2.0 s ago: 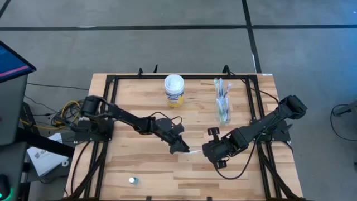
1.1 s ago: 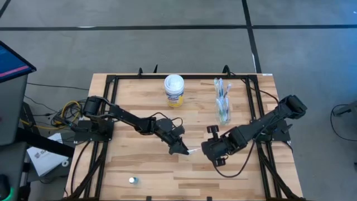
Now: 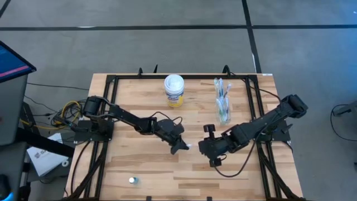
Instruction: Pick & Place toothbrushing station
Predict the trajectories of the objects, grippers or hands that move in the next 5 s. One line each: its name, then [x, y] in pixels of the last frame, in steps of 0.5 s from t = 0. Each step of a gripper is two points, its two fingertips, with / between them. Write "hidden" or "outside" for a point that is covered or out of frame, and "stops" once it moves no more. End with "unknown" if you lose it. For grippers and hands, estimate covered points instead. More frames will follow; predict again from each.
pink and white toothbrush: [195, 144] [195, 133] [180, 129] [176, 131] [175, 133] [175, 132] [179, 132] [181, 131] [180, 131] [186, 125] [197, 115]
robot's left gripper: [188, 149]/[188, 150] [186, 141]/[186, 141] [174, 137]/[174, 138] [169, 139]/[169, 140] [169, 141]/[169, 141] [169, 140]/[169, 141] [173, 138]/[173, 139] [177, 138]/[177, 139] [177, 137]/[177, 139] [171, 132]/[171, 137] [170, 133]/[170, 137]
robot's right gripper: [201, 147]/[201, 146] [198, 151]/[198, 147] [189, 152]/[189, 148] [184, 146]/[184, 142] [183, 138]/[183, 134] [184, 135]/[183, 129] [184, 131]/[182, 123] [183, 130]/[182, 124] [183, 128]/[183, 128] [183, 128]/[183, 127] [195, 114]/[195, 114]

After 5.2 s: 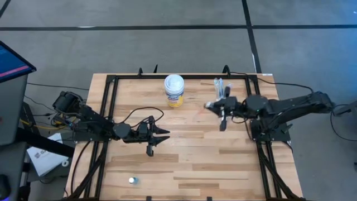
pink and white toothbrush: [201, 111] [217, 96] [222, 92] [227, 87] [229, 86] [228, 90] [226, 93] [225, 95] stops
robot's right gripper: [204, 107]/[204, 107] [219, 91]/[219, 91] [227, 84]/[227, 84] [231, 79]/[231, 79] [232, 80]/[232, 80] [229, 83]/[229, 83] [226, 87]/[226, 87] [225, 90]/[225, 90] stops

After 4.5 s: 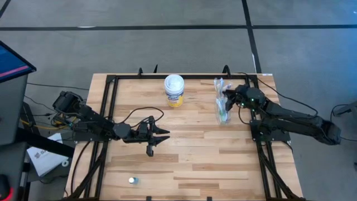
robot's left gripper: [170, 133]/[170, 137] [170, 133]/[170, 137] [170, 133]/[170, 137] [168, 132]/[168, 135] [157, 124]/[157, 128] [150, 120]/[150, 124] [143, 119]/[143, 122] [143, 120]/[143, 123] stops
robot's right gripper: [222, 91]/[224, 90] [223, 92]/[225, 90] [227, 90]/[228, 88] [225, 94]/[227, 91] [223, 121]/[222, 117] [225, 137]/[223, 132] [226, 142]/[224, 137] stops

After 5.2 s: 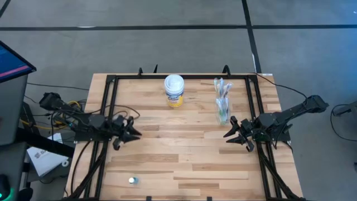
small blue bottle with white cap: [134, 180] [134, 180] [134, 180] [134, 180] [134, 180] [134, 181] [137, 179] [145, 170] [167, 157] [180, 147] [186, 141]
robot's left gripper: [142, 134]/[141, 137] [138, 157]/[136, 160] [136, 172]/[133, 176] [137, 177]/[134, 180] [135, 178]/[130, 184] [136, 178]/[132, 184] [139, 179]/[136, 183] [145, 170]/[144, 174] [169, 155]/[168, 159] [189, 142]/[188, 146] [193, 131]/[193, 135]
robot's right gripper: [226, 141]/[224, 137] [226, 141]/[224, 137] [226, 141]/[224, 137] [226, 141]/[224, 137] [226, 141]/[224, 137] [226, 141]/[224, 137] [225, 140]/[223, 135] [224, 136]/[222, 132] [225, 135]/[223, 130] [222, 134]/[220, 130] [210, 137]/[209, 132]

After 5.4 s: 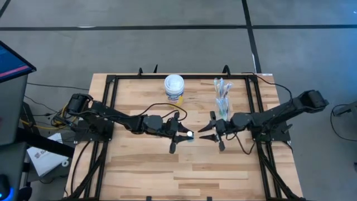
small blue bottle with white cap: [190, 136] [190, 136] [190, 136] [193, 133] [205, 120] [218, 102] [227, 91] [230, 91] [229, 95] [228, 97] [226, 99]
robot's left gripper: [194, 133]/[193, 137] [193, 134]/[193, 137] [193, 134]/[193, 138] [192, 131]/[192, 137] [184, 130]/[184, 135] [183, 137]/[182, 142] stops
robot's right gripper: [200, 137]/[198, 132] [193, 138]/[192, 133] [188, 138]/[187, 136] [190, 137]/[189, 135] [203, 121]/[203, 119] [215, 102]/[216, 100] [226, 91]/[227, 89] [228, 90]/[229, 89] [227, 95]/[228, 94] [225, 97]/[226, 96] [224, 100]/[225, 98]

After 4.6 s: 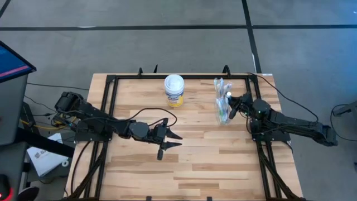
small blue bottle with white cap: [228, 98] [226, 100] [225, 101] [225, 102] [224, 103] [224, 104] [223, 105] stops
robot's left gripper: [182, 139]/[182, 144] [182, 139]/[182, 144] [182, 139]/[182, 144] [182, 139]/[182, 144] [182, 139]/[182, 144] [182, 139]/[182, 144] [182, 139]/[182, 144] [182, 139]/[182, 144] [182, 139]/[182, 144] [182, 139]/[182, 144] [174, 132]/[173, 137]
robot's right gripper: [225, 98]/[226, 97] [224, 100]/[225, 99] [223, 101]/[224, 100] [223, 102]/[224, 100] [222, 103]/[224, 100] [222, 102]/[224, 100] [222, 102]/[224, 100] [222, 105]/[225, 100] [224, 98]/[227, 94] [225, 95]/[228, 91] [233, 109]/[233, 108]

